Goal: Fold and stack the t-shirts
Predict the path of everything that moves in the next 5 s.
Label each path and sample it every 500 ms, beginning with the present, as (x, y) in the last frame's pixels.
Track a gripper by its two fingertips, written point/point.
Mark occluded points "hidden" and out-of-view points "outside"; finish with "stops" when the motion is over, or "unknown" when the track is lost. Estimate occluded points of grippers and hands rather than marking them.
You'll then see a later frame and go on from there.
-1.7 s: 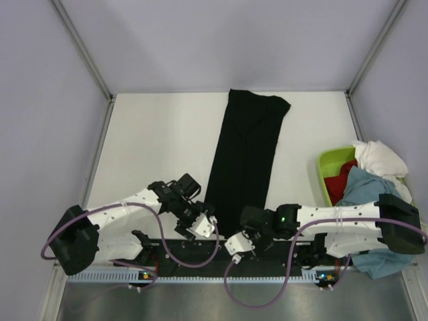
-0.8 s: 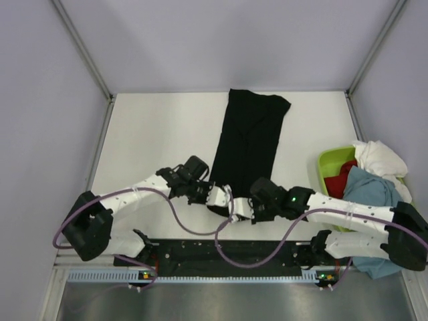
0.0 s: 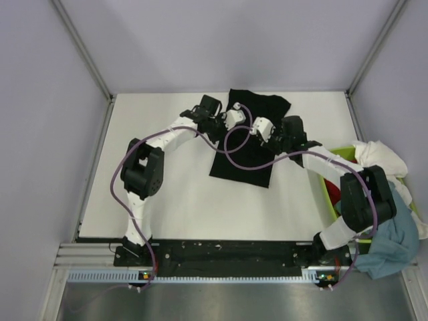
black t-shirt: (251, 138) (251, 137) (251, 136) (251, 135) (251, 135) (251, 135) (249, 158) (247, 175) (249, 173) (251, 169) (251, 168)
robot's left gripper: (224, 139)/(224, 139) (221, 135)/(223, 138) (214, 101)/(221, 110) (219, 158)/(217, 171) (217, 163)/(214, 176) (216, 171)/(216, 171) (207, 184)/(207, 184) (208, 173)/(208, 173) (222, 141)/(222, 141) (220, 135)/(223, 139) (205, 132)/(220, 142)
robot's right gripper: (266, 143)/(266, 142) (268, 142)/(269, 140) (281, 122)/(288, 118) (258, 185)/(260, 171) (263, 185)/(263, 174) (266, 181)/(266, 180) (266, 192)/(266, 191) (275, 180)/(276, 179) (279, 156)/(280, 155) (280, 154)/(283, 151) (284, 140)/(299, 138)

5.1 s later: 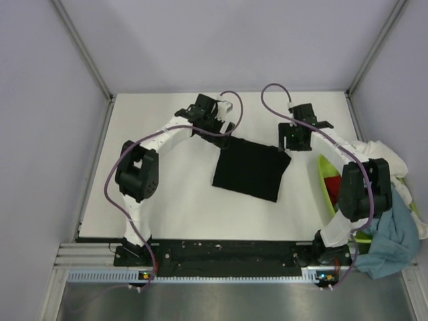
black t-shirt: (251, 168) (249, 168) (243, 163) (195, 156) (138, 140) (126, 131) (125, 130) (124, 130) (122, 132) stops
robot's left gripper: (211, 137)/(227, 146) (224, 145)/(235, 148) (223, 146)/(223, 146) (168, 145)/(168, 145) (117, 124)/(117, 124) (108, 117)/(108, 117) (107, 110)/(125, 114) (143, 117)/(157, 123) (142, 118)/(152, 124) (154, 112)/(169, 124) (157, 166)/(174, 179)
robot's right gripper: (281, 149)/(297, 149) (278, 160)/(280, 161) (268, 153)/(282, 155) (273, 134)/(295, 133) (277, 136)/(299, 134) (280, 137)/(303, 134) (277, 139)/(300, 134) (277, 139)/(300, 134) (278, 139)/(301, 133) (280, 139)/(304, 135) (286, 151)/(311, 151)

